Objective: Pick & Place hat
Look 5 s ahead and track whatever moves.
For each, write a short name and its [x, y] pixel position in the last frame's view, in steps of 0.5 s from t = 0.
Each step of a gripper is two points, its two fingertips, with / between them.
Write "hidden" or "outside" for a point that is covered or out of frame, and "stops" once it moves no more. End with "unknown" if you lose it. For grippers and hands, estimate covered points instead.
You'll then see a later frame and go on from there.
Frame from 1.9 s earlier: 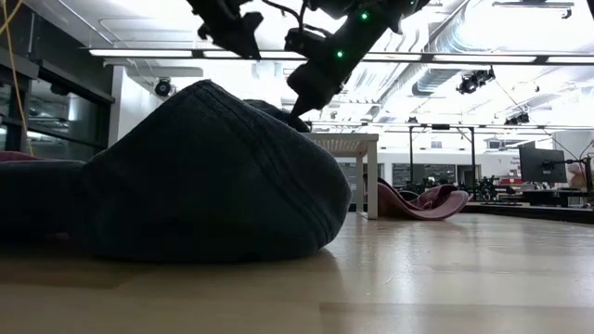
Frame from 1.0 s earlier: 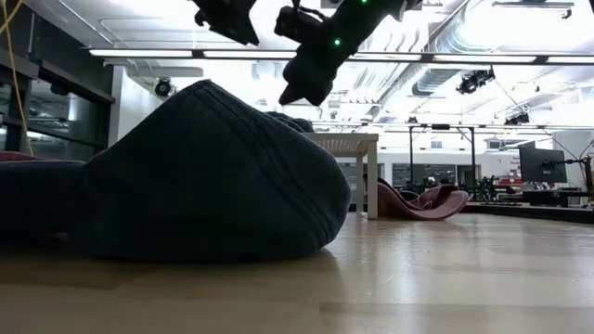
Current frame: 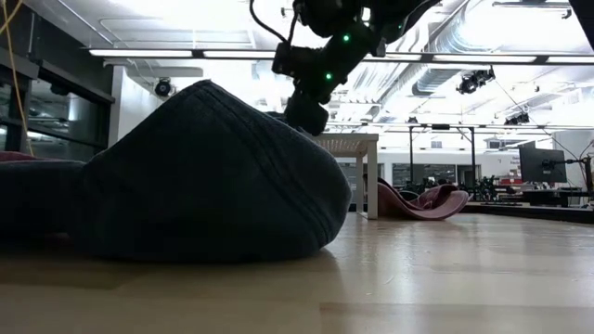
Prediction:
black cap: [266, 122] [268, 117] [269, 112] [270, 108] [260, 113] [256, 111] [259, 120] stops
robot's right gripper: [280, 127]/[284, 113] [281, 126]/[283, 118] [278, 112]/[278, 111] [282, 90]/[283, 90] [270, 101]/[270, 101] [269, 98]/[270, 98] [252, 104]/[257, 100] [240, 95]/[247, 94] [292, 51]/[299, 52] [390, 77]/[396, 77] [426, 138]/[445, 137]

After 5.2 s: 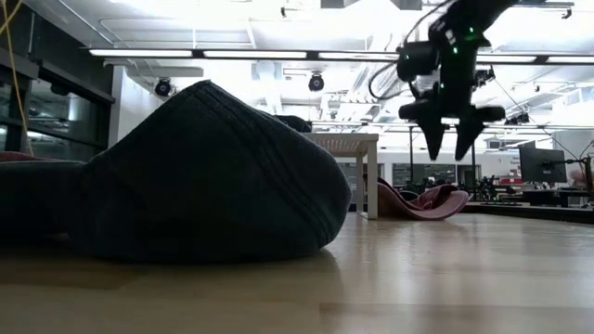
maroon cap: [417, 201] [417, 201] [417, 201] [417, 201] [419, 200] [444, 174] [450, 120] [417, 71] [384, 23] [371, 2] [376, 3]
robot's right gripper: [433, 161]/[456, 161] [434, 190]/[461, 194] [424, 198]/[450, 206] [429, 199]/[448, 204] [436, 201]/[437, 202] [453, 163]/[455, 163] [466, 84]/[467, 84] [425, 1]/[426, 2] outside outside outside

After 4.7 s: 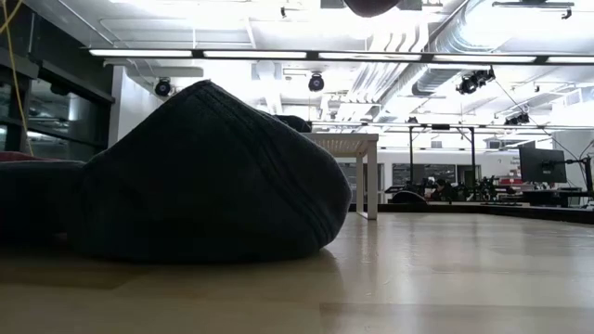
maroon cap: [371, 1] [379, 4] [386, 4] [394, 3] [394, 1] [395, 1] [372, 9] [320, 21] hidden hidden hidden

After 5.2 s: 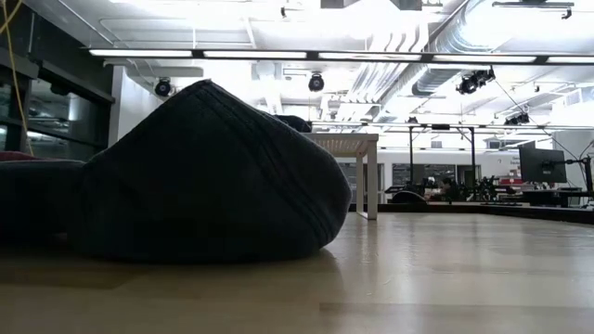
maroon cap: hidden hidden hidden hidden hidden [316, 2] [345, 8] [350, 24] [339, 50] [332, 85] [330, 101]
robot's right gripper: outside outside outside outside outside outside outside outside [350, 46]/[350, 46] [336, 76]/[336, 76] [333, 93]/[333, 93]

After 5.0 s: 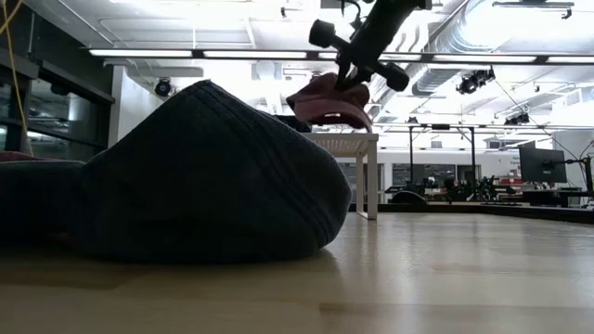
maroon cap: [330, 101] [326, 106] [325, 108] [324, 108] [323, 109] [322, 110] [321, 110] stops
robot's right gripper: [333, 93]/[333, 93] [325, 102]/[325, 102] [324, 102]/[324, 102] [323, 103]/[323, 103] [320, 103]/[323, 105] [313, 100]/[323, 107] [312, 88]/[325, 97] [313, 79]/[327, 90] [324, 56]/[337, 68] [334, 12]/[344, 28] outside

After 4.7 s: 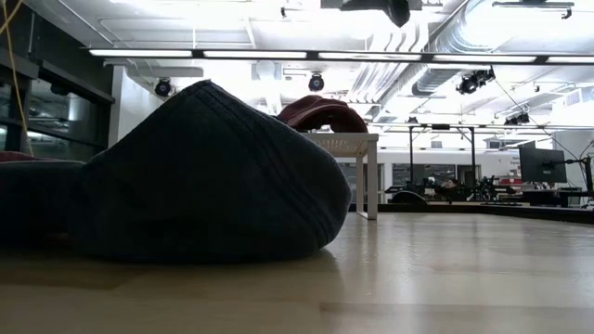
dark blue denim cap: [190, 184] [190, 184] [190, 184] [190, 184] [190, 184] [190, 184] [190, 184] [187, 184] [233, 151] [335, 76] [434, 2]
robot's right gripper: outside/[339, 10] outside [283, 46]/[286, 62] [262, 127]/[264, 130] [255, 144]/[256, 150] [254, 167]/[252, 177] [239, 158]/[238, 171] [239, 166]/[239, 168] [251, 119]/[251, 119] outside outside

